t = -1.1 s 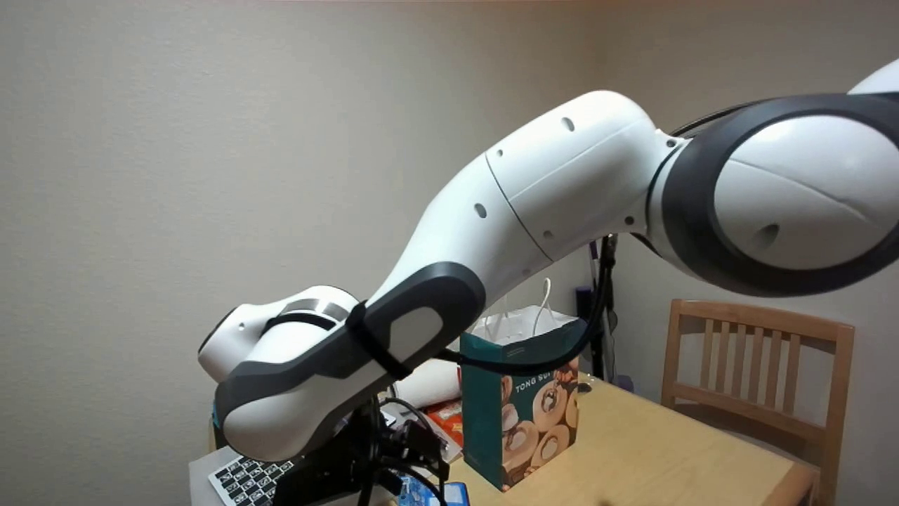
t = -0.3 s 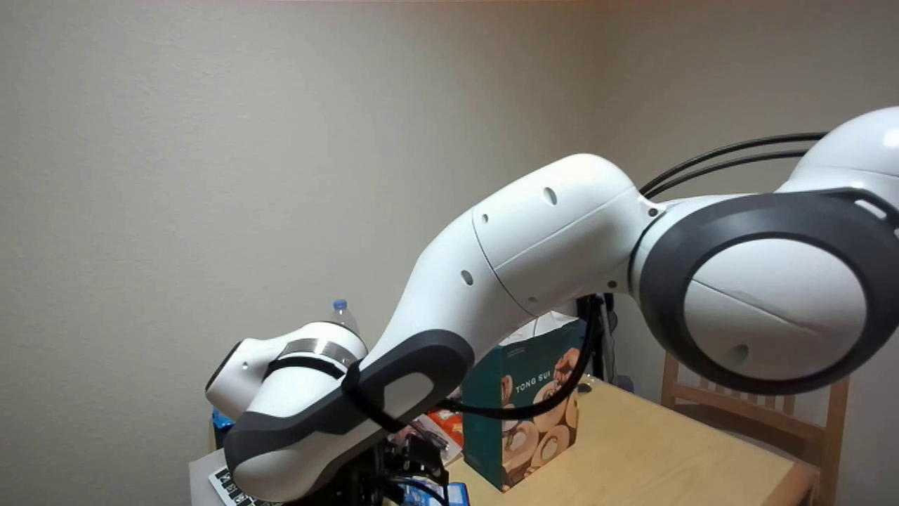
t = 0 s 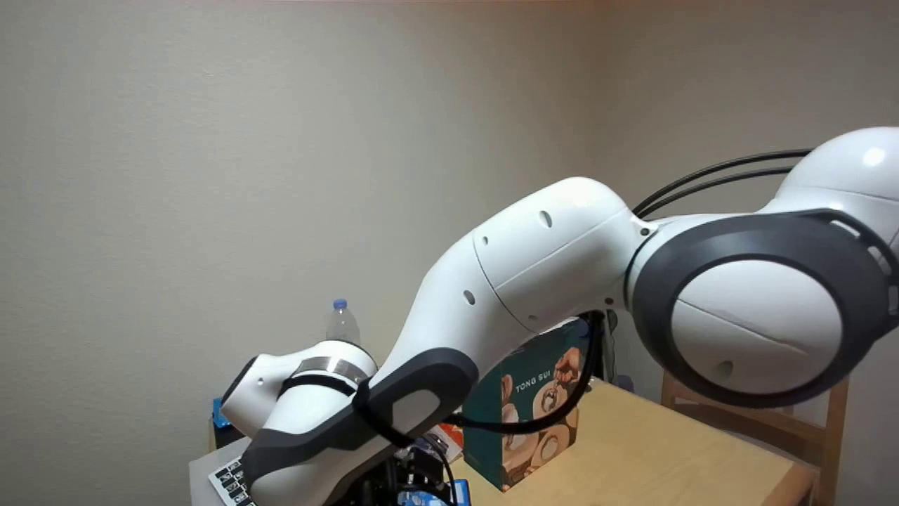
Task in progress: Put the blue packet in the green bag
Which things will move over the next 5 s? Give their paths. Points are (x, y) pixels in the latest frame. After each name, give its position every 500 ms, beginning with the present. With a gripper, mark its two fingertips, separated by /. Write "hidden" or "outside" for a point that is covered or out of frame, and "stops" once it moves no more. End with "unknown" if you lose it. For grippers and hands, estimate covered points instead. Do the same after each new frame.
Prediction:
blue packet: (434, 499) (441, 498) (447, 498) (448, 500) (445, 500) (441, 499) (431, 498) (419, 500) (374, 496) (378, 460) (391, 398)
gripper: (448, 493)/outside (441, 494)/outside outside outside outside outside outside outside (384, 479)/(384, 479) (385, 452)/(385, 452) (387, 410)/(387, 410)

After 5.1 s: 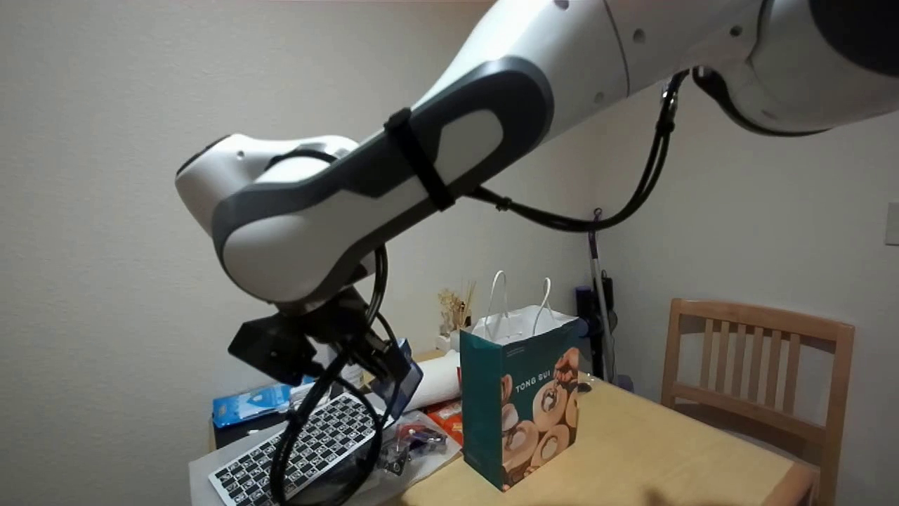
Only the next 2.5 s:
blue packet: (395, 379) (413, 348) (432, 316) (459, 290) (502, 297) hidden
gripper: (392, 380)/(392, 380) (419, 322)/(419, 322) (421, 322)/(421, 322) (451, 283)/(451, 283) (495, 290)/(495, 290) (516, 315)/(512, 313)

